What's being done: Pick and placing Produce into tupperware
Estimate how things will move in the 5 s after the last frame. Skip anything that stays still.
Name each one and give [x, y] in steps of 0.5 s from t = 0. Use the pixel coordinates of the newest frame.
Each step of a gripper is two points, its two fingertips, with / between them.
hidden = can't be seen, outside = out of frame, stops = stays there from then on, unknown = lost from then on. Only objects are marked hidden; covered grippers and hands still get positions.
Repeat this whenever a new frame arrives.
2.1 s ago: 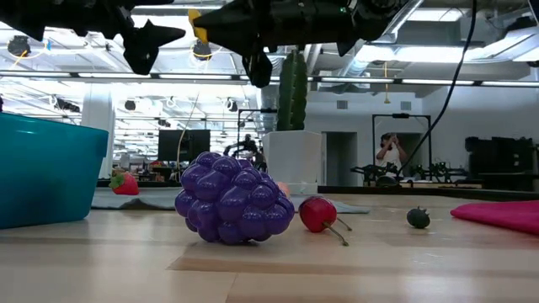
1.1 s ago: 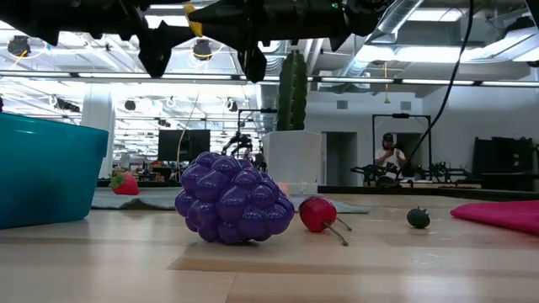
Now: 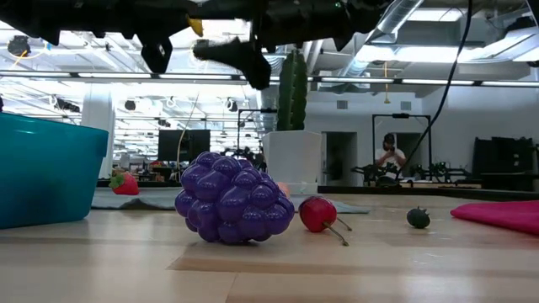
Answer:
yellow toy banana: [195, 20] [157, 106] [120, 192] [113, 209] stops
red toy strawberry: [125, 183] [125, 183] [125, 183] [125, 183] [125, 183] [125, 183] [125, 183] [125, 183] [128, 161] [137, 105] [146, 49]
robot's left gripper: [201, 18]/[199, 10] [158, 15]/[153, 4] [137, 29]/[133, 23] [151, 68]/[147, 55] [151, 125]/[159, 113] [123, 153]/[138, 144] [110, 172]/[126, 166] [99, 183]/[112, 181] [113, 180]/[113, 180] [146, 117]/[146, 117] [132, 38]/[132, 38]
robot's right gripper: [190, 17]/[196, 56] [206, 32]/[209, 84] [226, 39]/[226, 95] [239, 67]/[243, 112] [255, 78]/[256, 118] [263, 38]/[253, 95] [267, 33]/[255, 93] [268, 33]/[255, 93] [267, 34]/[256, 94] [283, 75]/[265, 116] [278, 9]/[254, 62]

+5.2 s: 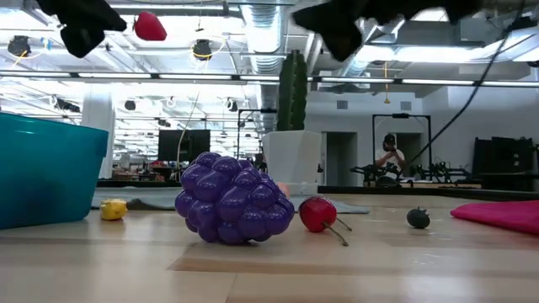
red toy strawberry: [149, 27] [99, 7] [11, 27] hidden hidden hidden hidden hidden hidden hidden hidden
robot's left gripper: [125, 27]/[125, 27] [57, 1]/[57, 1] outside outside outside [99, 10]/outside outside [169, 27]/[162, 14] [173, 47]/[170, 37] [171, 54]/[168, 44] [169, 60]/[165, 51]
robot's right gripper: outside/[294, 21] outside/[387, 9] outside/[392, 24] outside/[392, 26] outside/[393, 29] outside/[379, 42] outside outside/[368, 14] outside outside [340, 25]/[338, 69]

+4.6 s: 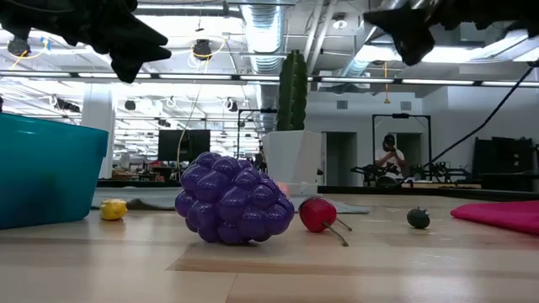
purple toy grape bunch: [234, 199] [234, 199] [234, 199] [234, 199] [234, 199] [239, 197] [236, 158] [205, 39] hidden [185, 3] [138, 21]
robot's left gripper: [171, 54]/[168, 44] [167, 65]/[163, 56] [165, 67]/[162, 58] [164, 69]/[160, 59] [161, 65]/[157, 55] [161, 66]/[157, 55] [161, 66]/[157, 56] [161, 67]/[157, 57] [160, 69]/[156, 59] [158, 72]/[154, 61] [157, 65]/[153, 54]
robot's right gripper: outside/[362, 20] [329, 40]/[332, 83] [272, 84]/[291, 119] [241, 111]/[275, 144] [217, 173]/[260, 191] [206, 199]/[252, 210] [203, 189]/[231, 199] [170, 19]/[198, 72] outside outside/[167, 10] outside/[141, 29]

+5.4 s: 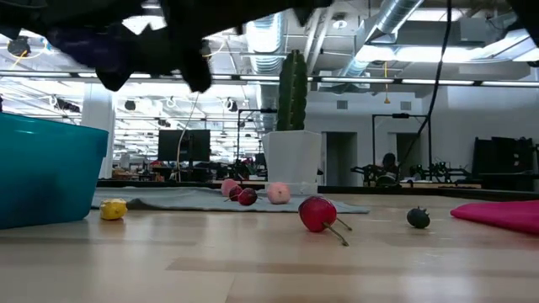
purple toy grape bunch: [91, 40] [35, 103] hidden hidden hidden hidden hidden hidden hidden hidden hidden
robot's left gripper: [153, 62]/[148, 50] [151, 66]/[146, 55] [151, 67]/[146, 55] [151, 67]/[146, 55] [151, 68]/[146, 57] [158, 57]/[155, 45] [163, 71]/[161, 61] [135, 58]/[132, 47] [170, 85]/[166, 78] [182, 84]/[173, 77] [183, 120]/[168, 116]
robot's right gripper: [48, 14]/[88, 60] outside/[45, 100] outside/[69, 67] outside outside outside/[374, 1] [395, 21]/[379, 65] [357, 42]/[348, 75] [330, 117]/[331, 130] [342, 143]/[336, 158] [357, 129]/[344, 153]

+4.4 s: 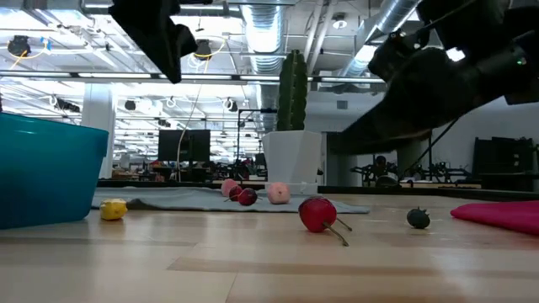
yellow toy banana: [113, 209] [113, 209] [113, 209] [113, 209] [113, 209] [99, 208] [118, 181] [165, 106] hidden [19, 34] [10, 84]
teal plastic tub: [51, 171] [51, 171] [51, 171] [47, 171] [39, 171] stops
robot's left gripper: [178, 82]/[170, 75] [182, 111]/[167, 106] [159, 145]/[139, 143] [136, 178]/[113, 179] [124, 176]/[102, 178] [106, 224]/[78, 231] [140, 187]/[134, 189] [183, 66]/[181, 66] outside [51, 26]/[47, 20] [31, 72]/[26, 67]
robot's right gripper: [339, 141]/[333, 154] [354, 132]/[342, 155] [366, 123]/[348, 151] [367, 120]/[349, 150] [367, 119]/[349, 150] [374, 116]/[353, 150] [374, 116]/[353, 150] [375, 119]/[355, 153] [383, 111]/[358, 149] [380, 101]/[355, 142] [377, 90]/[352, 136]

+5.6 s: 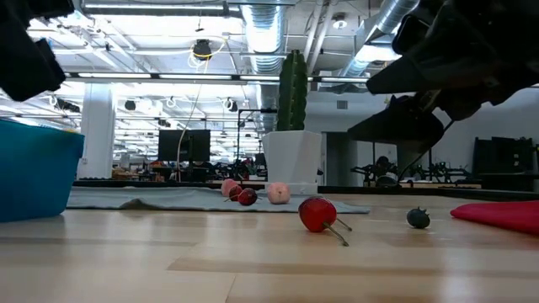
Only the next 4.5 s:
robot's left gripper: [59, 87]/[41, 63] [117, 27]/[99, 2] outside [195, 13]/outside [177, 39]/[165, 21] [175, 45]/[162, 27] [173, 54]/[161, 36] stops
robot's right gripper: [368, 88]/[350, 137] [330, 38]/[317, 93] [280, 46]/[275, 85] [279, 97]/[286, 122] [286, 109]/[299, 127] [297, 126]/[302, 139] [277, 170]/[288, 176] [271, 184]/[281, 186] [271, 190]/[281, 194] [274, 191]/[280, 194]

